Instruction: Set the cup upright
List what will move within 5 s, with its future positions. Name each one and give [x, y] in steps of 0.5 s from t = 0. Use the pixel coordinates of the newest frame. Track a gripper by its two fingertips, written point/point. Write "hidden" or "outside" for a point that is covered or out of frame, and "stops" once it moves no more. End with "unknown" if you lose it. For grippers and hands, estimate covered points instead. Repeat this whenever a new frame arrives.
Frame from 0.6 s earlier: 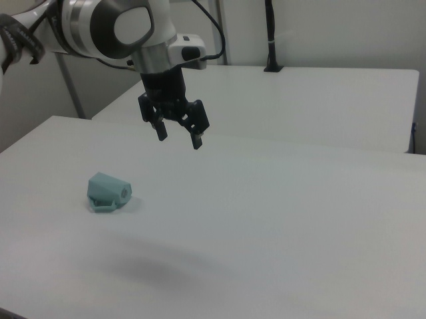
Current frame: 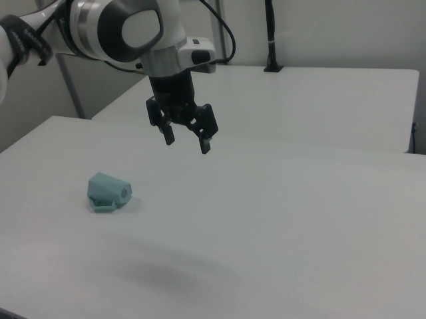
gripper: [206, 150]/[173, 142] [177, 135]/[147, 128] [123, 113]/[101, 113] [87, 123]/[76, 132] [73, 123]/[67, 138] [64, 141]/[59, 157] [73, 153]/[69, 171] [86, 160]/[83, 178] [100, 171]/[98, 189] [107, 179]/[106, 190] [109, 177]/[109, 179]

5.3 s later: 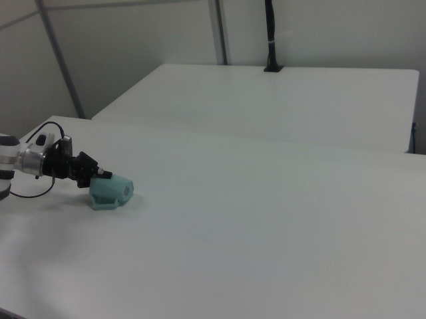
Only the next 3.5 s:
teal cup: [111, 189] [109, 165] [120, 160] [150, 185] [171, 206] [177, 219] stops
gripper: [109, 177]/[109, 179] [103, 164]/[103, 165] [135, 141]/[134, 141] [160, 178]/[159, 178] [190, 208]/[189, 207] [194, 221]/[193, 220] [196, 224]/[191, 221] [198, 218]/[177, 204]

